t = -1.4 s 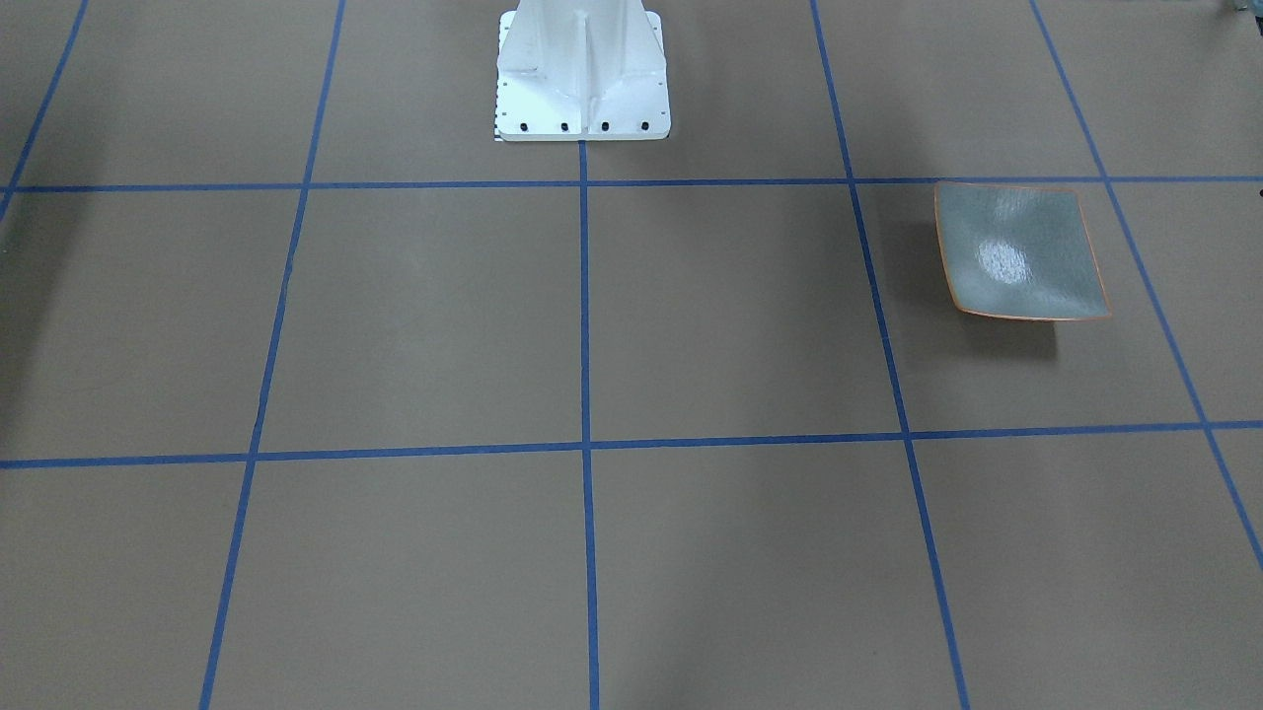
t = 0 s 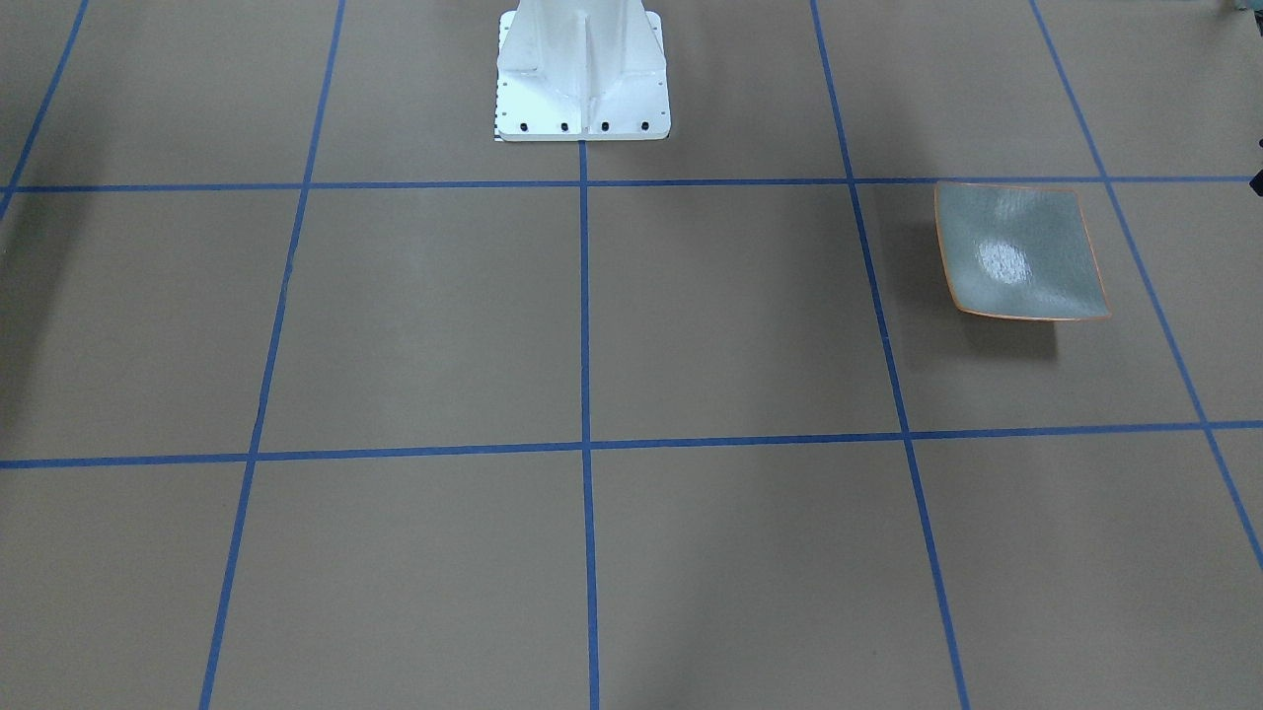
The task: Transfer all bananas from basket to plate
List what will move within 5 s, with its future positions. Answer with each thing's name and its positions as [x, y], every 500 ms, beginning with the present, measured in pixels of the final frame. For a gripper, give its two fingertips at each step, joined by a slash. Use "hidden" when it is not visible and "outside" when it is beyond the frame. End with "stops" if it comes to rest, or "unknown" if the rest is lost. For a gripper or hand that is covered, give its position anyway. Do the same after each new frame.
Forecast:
robot's left gripper: outside/[1257, 193] outside/[1248, 190] outside/[1234, 186] outside/[1231, 183] outside/[1229, 181] outside/[1228, 181] outside/[1223, 179] outside/[1216, 173] outside/[1213, 169] stops

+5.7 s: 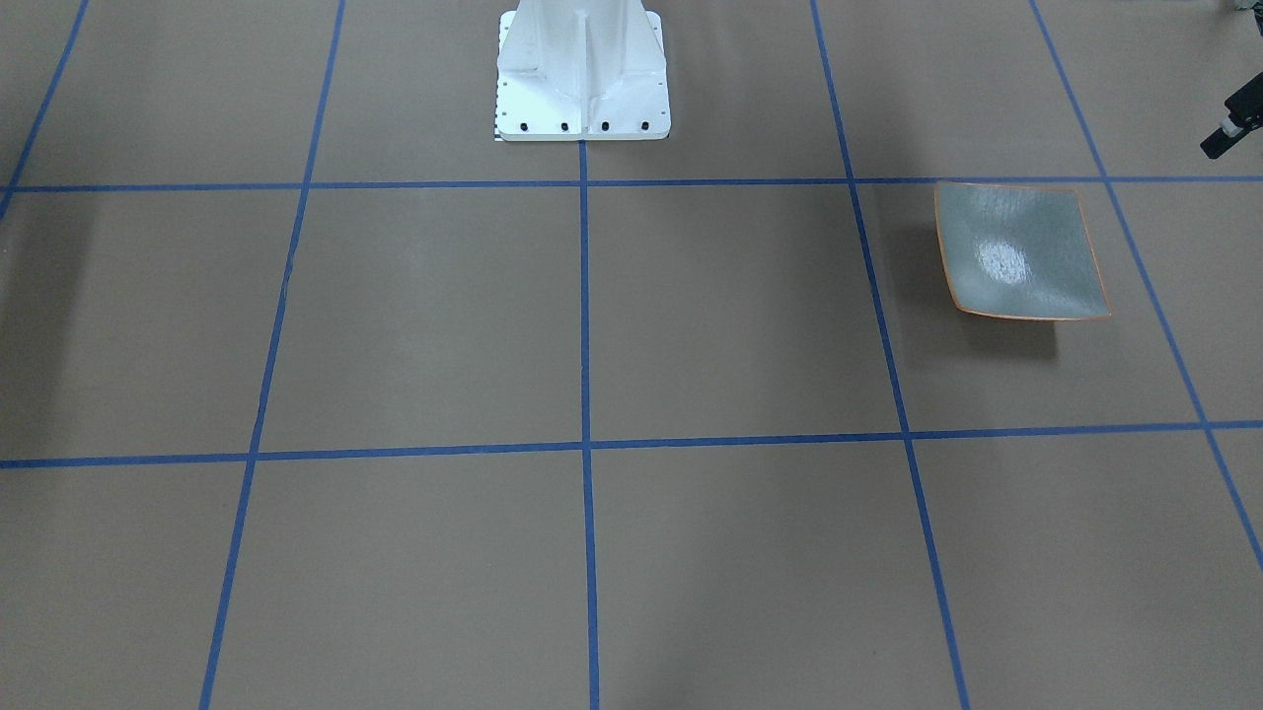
straight yellow banana: hidden hidden [35, 327] [161, 310] [390, 276] [504, 249] [583, 227] [622, 212] [649, 204] [667, 201] [669, 200]
robot's left gripper: outside/[1207, 155] [1261, 172]/[1205, 162] [1215, 210]/[1167, 207] [1051, 241]/[1001, 246] [900, 244]/[838, 249] [799, 246]/[731, 249] [763, 261]/[697, 254] [740, 254]/[677, 241] [704, 241]/[641, 226] [691, 230]/[632, 216] [677, 232]/[637, 223]
robot's right gripper: outside outside outside [206, 279]/[167, 295] [403, 229]/[367, 243] [531, 197]/[496, 211] [595, 187]/[562, 203] [635, 168]/[602, 187] [668, 158]/[635, 178] [678, 155]/[646, 175] [679, 153]/[646, 173]

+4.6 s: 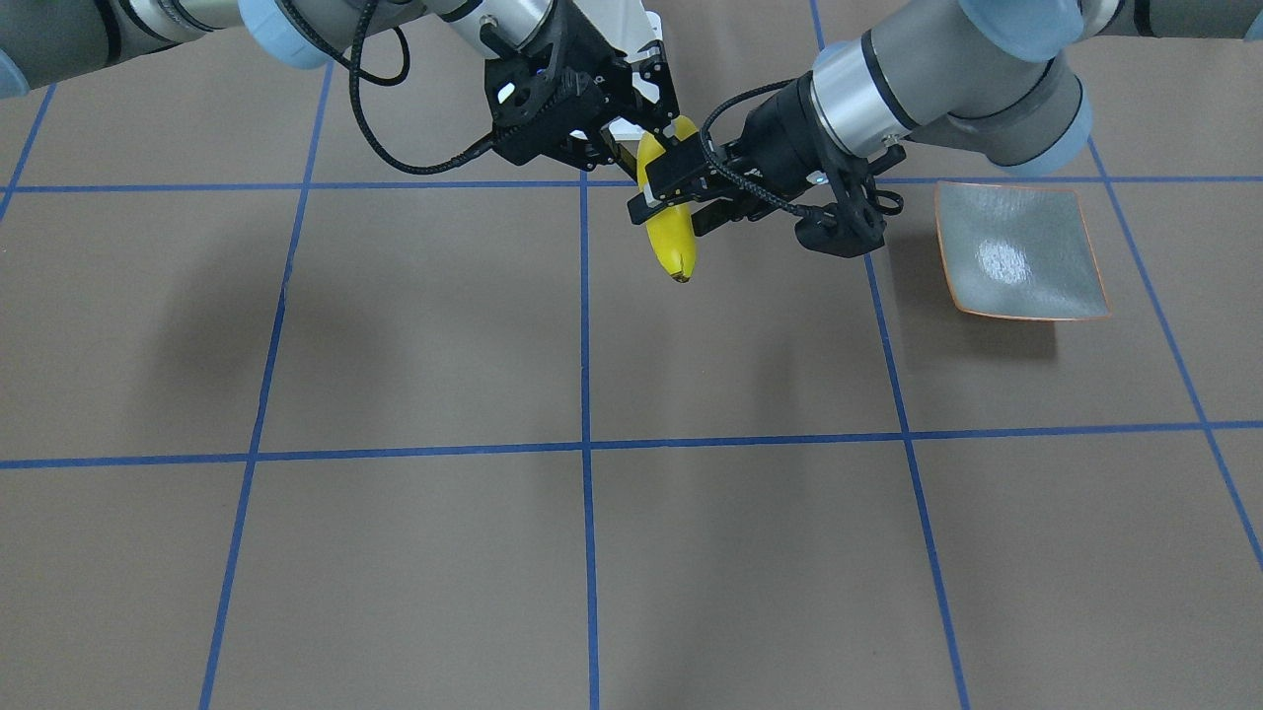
straight yellow banana: [669, 201] [669, 200] [670, 199] [690, 190] [794, 209] [937, 241] [1024, 258] [1048, 256] [1061, 256] [1042, 260] [1023, 265]
robot's left gripper: [690, 229]/[632, 216] [677, 232]/[637, 224] [669, 233]/[642, 227] [690, 230]/[665, 225] [806, 261]/[785, 260] [981, 287]/[964, 291] [1052, 293]/[1030, 296] [1083, 288]/[1059, 293] [1072, 285]/[1047, 290] [1069, 285]/[1043, 289] [1085, 283]/[1035, 292]
robot's right gripper: [679, 155]/[646, 175] [679, 153]/[646, 172] [684, 147]/[645, 171] [664, 129]/[591, 178] [585, 170]/[516, 210] [531, 219]/[463, 248] [511, 248]/[444, 271] [506, 263]/[439, 283] stops

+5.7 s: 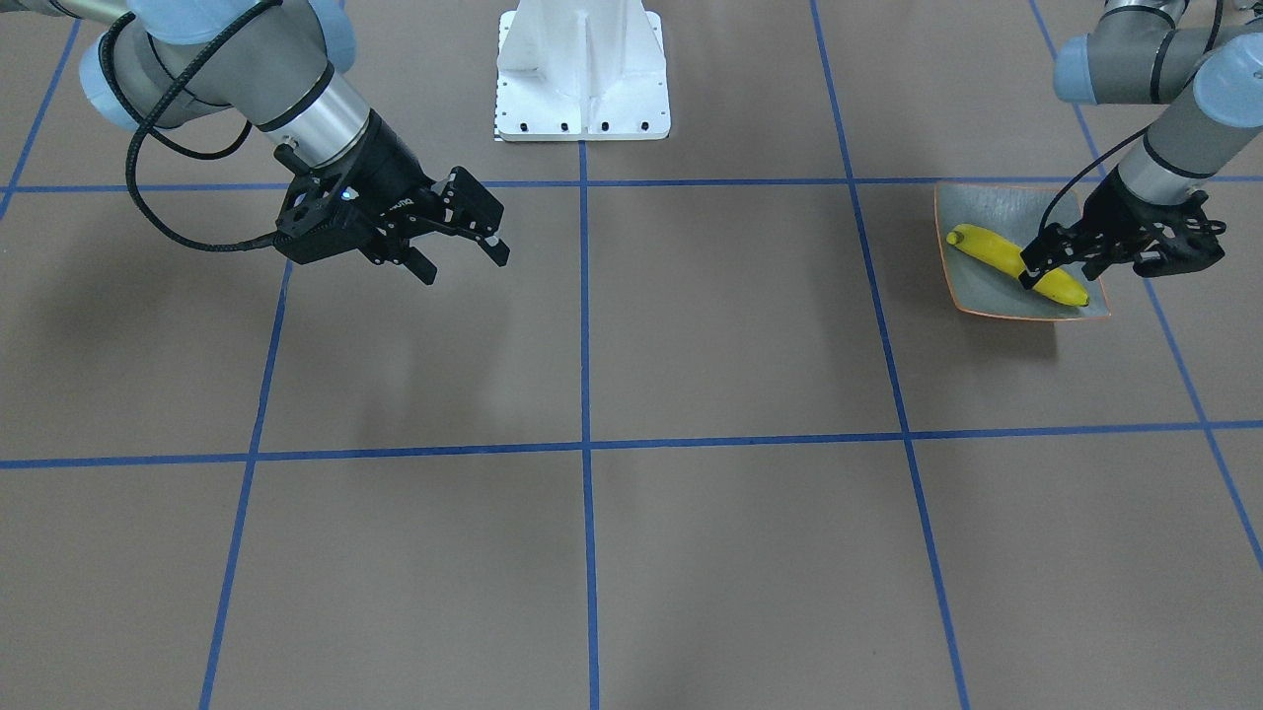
robot's right gripper: [480, 264]/[415, 279] [270, 315]/[203, 321] outside outside outside outside outside outside outside outside outside

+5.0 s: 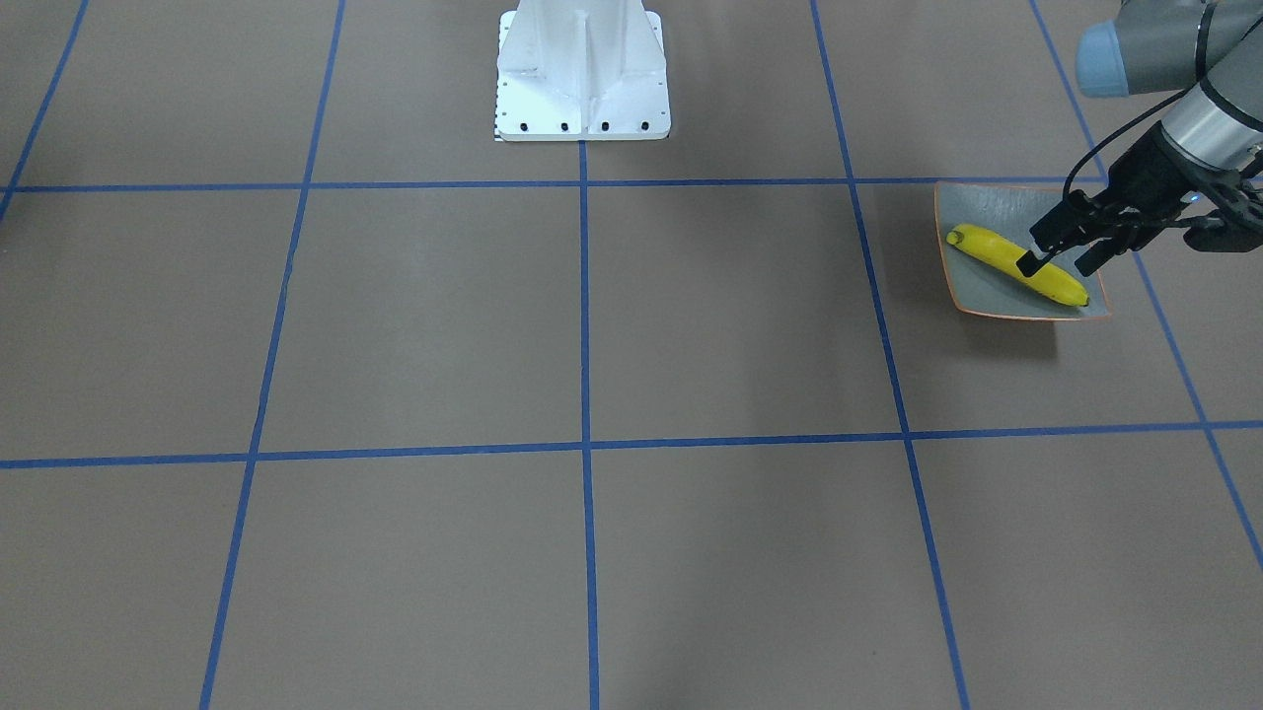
curved yellow banana: hidden hidden hidden hidden hidden hidden [187, 307] [397, 255] [522, 226] [575, 216] [626, 207]
robot's left gripper: [1076, 274]/[1022, 273] [1075, 272]/[1021, 272] [1074, 271]/[1020, 272] [1072, 271]/[1018, 271] [1055, 282]/[1002, 282] [1009, 319]/[959, 323] [923, 331]/[869, 331] [818, 303]/[757, 294] [749, 280]/[684, 267] [708, 259]/[642, 244] [670, 235]/[601, 220]
robot's right gripper: outside outside outside outside outside outside [277, 218]/[251, 249] [456, 170]/[432, 201] [563, 138]/[540, 170] [611, 139]/[587, 171] [629, 131]/[605, 164]

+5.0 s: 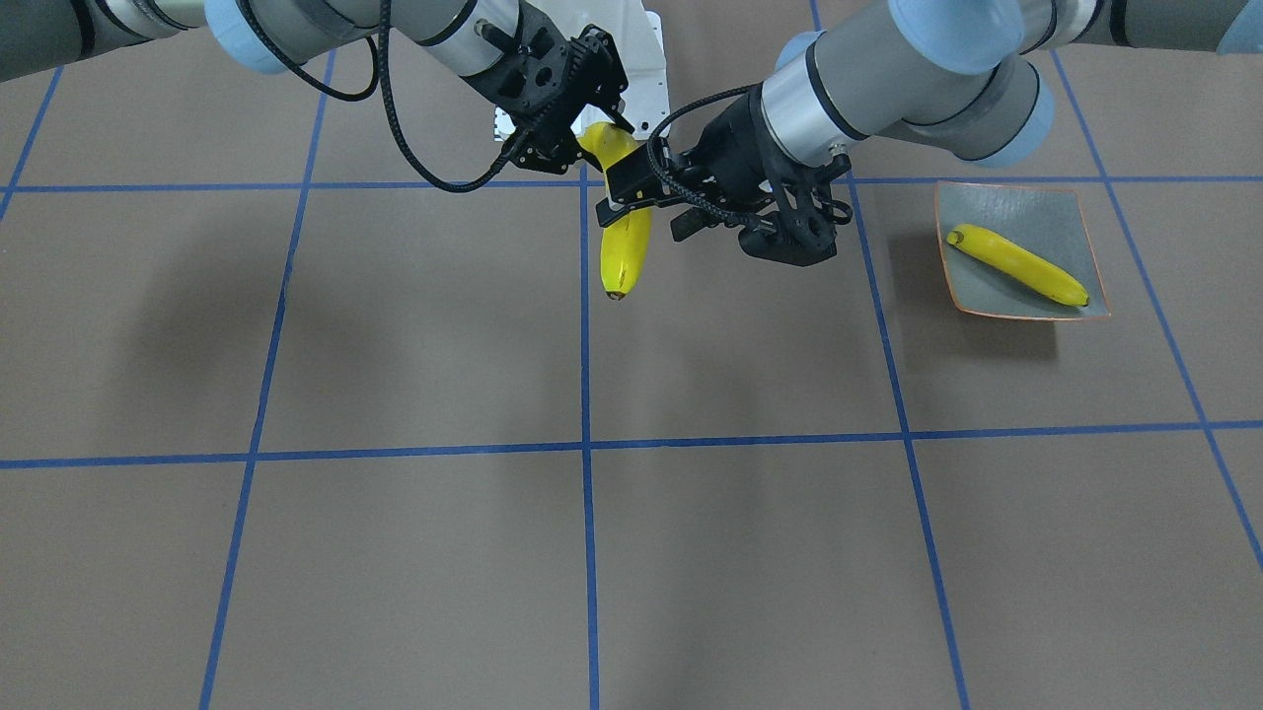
curved yellow banana: [626, 207] [626, 202] [624, 199] [625, 197] [673, 203] [783, 216] [893, 230] [986, 231] [1018, 231] [1036, 232] [1054, 233]
robot's left gripper: [670, 235]/[602, 220] [658, 235]/[599, 221] [641, 239]/[600, 229] [636, 239]/[605, 231] [649, 239]/[618, 232] [738, 262]/[712, 257] [925, 275]/[906, 274] [1010, 275]/[995, 279] [1048, 286]/[1036, 294] [1070, 277]/[1058, 282] [1071, 275]/[1059, 278]
robot's right gripper: [628, 132]/[604, 165] [631, 127]/[608, 160] [633, 121]/[610, 155] [627, 124]/[604, 158] [598, 115]/[551, 185] [491, 146]/[438, 214] [409, 188]/[353, 244] [331, 222]/[271, 266] [305, 227]/[245, 268] [301, 218]/[240, 260] [299, 218]/[239, 260]

